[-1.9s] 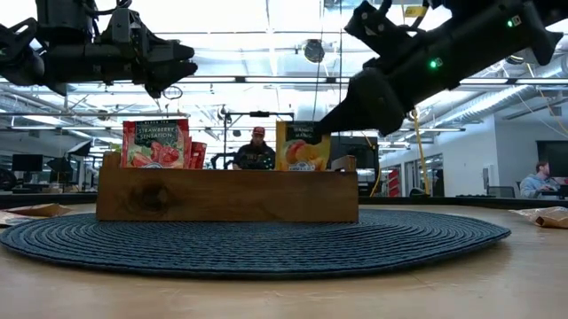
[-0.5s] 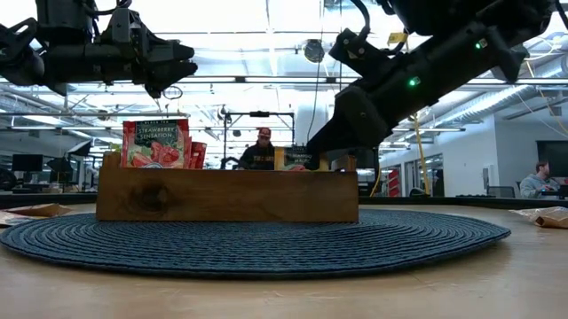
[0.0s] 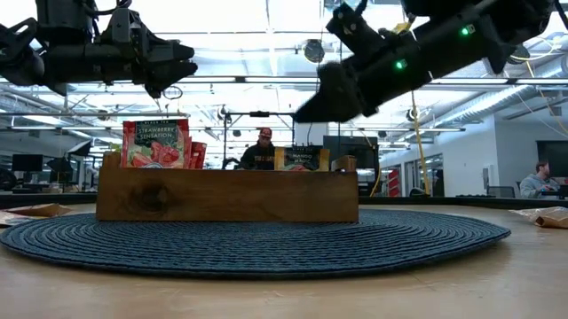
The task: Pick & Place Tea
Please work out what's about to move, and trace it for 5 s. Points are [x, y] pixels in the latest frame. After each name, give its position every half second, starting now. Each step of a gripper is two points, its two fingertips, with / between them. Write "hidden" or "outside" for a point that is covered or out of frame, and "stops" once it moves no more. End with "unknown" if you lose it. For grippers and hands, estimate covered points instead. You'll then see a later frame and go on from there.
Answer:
robot's left gripper: [199, 64]/[196, 50] [199, 64]/[196, 50] [199, 64]/[195, 48] [201, 88]/[200, 70] [220, 151]/[231, 145] [220, 197]/[229, 196] [219, 207]/[229, 208] [224, 197]/[226, 199] [238, 199]/[249, 198] [229, 212]/[238, 216] [218, 217]/[218, 217]
robot's right gripper: [293, 119]/[301, 117] [295, 96]/[300, 100] [376, 93]/[376, 97] [383, 76]/[383, 80] [380, 86]/[380, 87] [380, 89]/[380, 90] stops

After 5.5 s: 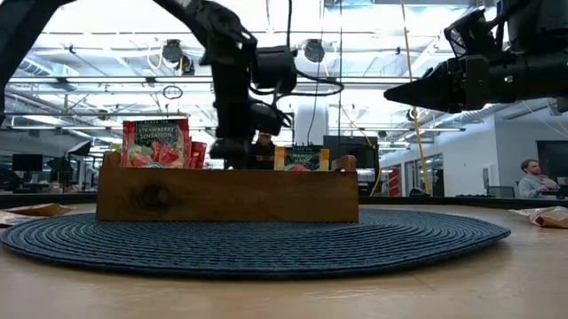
yellow mango tea packet: hidden hidden hidden hidden [255, 150] [291, 96] [293, 92] [292, 94] [296, 94] [310, 103] [313, 142]
robot's left gripper: [239, 174]/[238, 174] [211, 200]/[223, 197] [208, 215]/[218, 220] [205, 215]/[205, 215] [243, 151]/[243, 151] [290, 98]/[290, 98] [290, 97]/[290, 97] [291, 99]/[291, 99] [276, 66]/[277, 67] [266, 53]/[268, 48] [262, 67]/[264, 62]
robot's right gripper: [381, 92]/[380, 94] [381, 92]/[380, 94] [381, 94]/[380, 95] [381, 95]/[380, 97] [379, 93]/[379, 96] [327, 95]/[329, 104] [302, 79]/[303, 90] [303, 88]/[303, 89] [303, 82]/[303, 82] [310, 86]/[310, 86] [312, 133]/[312, 133]

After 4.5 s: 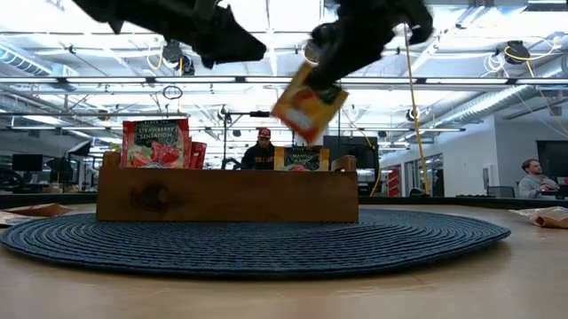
yellow mango tea packet: [310, 103] [313, 142] [314, 162] [311, 173] [307, 179] [308, 181] [311, 182] [316, 180] stops
wooden box: [228, 191] [230, 191] [235, 191] [234, 191] [233, 191] [233, 191] [240, 191] [248, 191] stops
robot's left gripper: [266, 53]/[268, 48] [262, 67]/[264, 62] [262, 69]/[264, 64] [261, 71]/[263, 66] [261, 71]/[263, 67] [261, 71]/[263, 67] [260, 73]/[262, 69] [259, 77]/[261, 73] [258, 80]/[260, 76] [257, 82]/[260, 78] [167, 137]/[163, 138]
robot's right gripper: [310, 86]/[310, 86] [312, 133]/[312, 133] [313, 145]/[313, 145] [300, 154]/[299, 154] [282, 139]/[281, 136] [301, 151]/[300, 151] [308, 196]/[308, 196] [310, 206]/[310, 206] [308, 204]/[308, 204] [300, 170]/[300, 170] [330, 100]/[330, 100]

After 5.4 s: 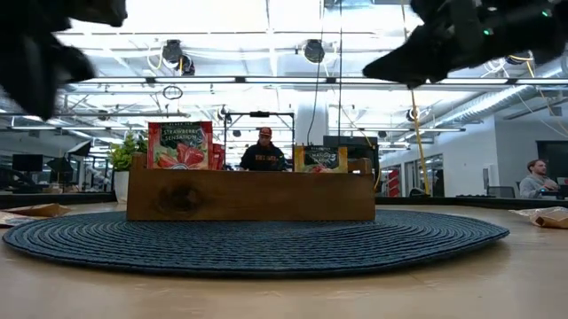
robot's left gripper: [54, 125]/[41, 118] outside outside outside outside outside outside outside outside outside outside
robot's right gripper: [359, 70]/[359, 70] [370, 52]/[370, 52] [369, 55]/[369, 55] [364, 59]/[364, 59] stops

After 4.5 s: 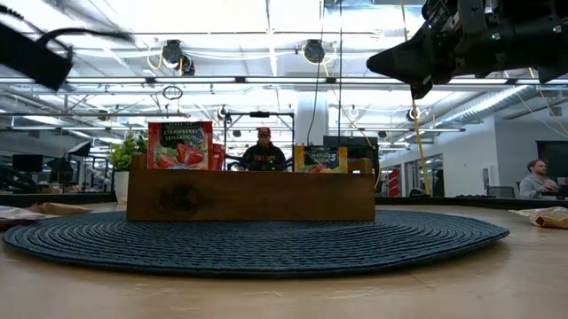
yellow mango tea packet: hidden hidden hidden hidden hidden hidden hidden [188, 66] [212, 65] [238, 64] [245, 62]
robot's left gripper: outside outside outside outside outside outside outside [147, 89]/[146, 89] [224, 85]/[224, 86] [238, 81]/[238, 82] [239, 81]/[238, 82]
robot's right gripper: [363, 61]/[363, 61] [363, 61]/[363, 61] [363, 61]/[363, 61] [363, 62]/[363, 62] [364, 65]/[364, 65] [364, 66]/[364, 66] [364, 66]/[364, 66] [326, 76]/[326, 77] [249, 49]/[252, 66] [245, 48]/[246, 65] [249, 55]/[249, 55]

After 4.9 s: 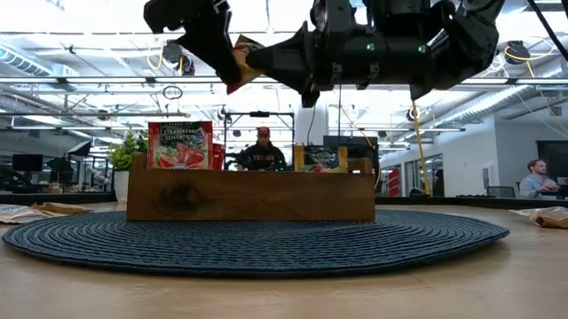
yellow mango tea packet: [245, 63] [246, 58] [247, 52] [245, 50] [243, 50] [270, 79] [297, 107] [324, 136] [321, 153] [319, 170] [317, 178]
robot's left gripper: [241, 81]/[240, 82] [232, 74]/[231, 75] [236, 63]/[235, 63] [238, 63]/[238, 63] [240, 63]/[239, 64] [251, 63]/[253, 55] outside [248, 15]/outside [247, 26]/[240, 10] [245, 28]/[238, 11] [242, 31]/[236, 14]
robot's right gripper: [246, 57]/[246, 57] [296, 61]/[296, 61] [290, 53]/[290, 53] [259, 28]/[258, 50] [252, 47]/[252, 47] [257, 69]/[257, 69] [321, 70]/[321, 70] [332, 128]/[332, 128] [336, 156]/[336, 156] [324, 162]/[324, 162] [315, 150]/[315, 149]

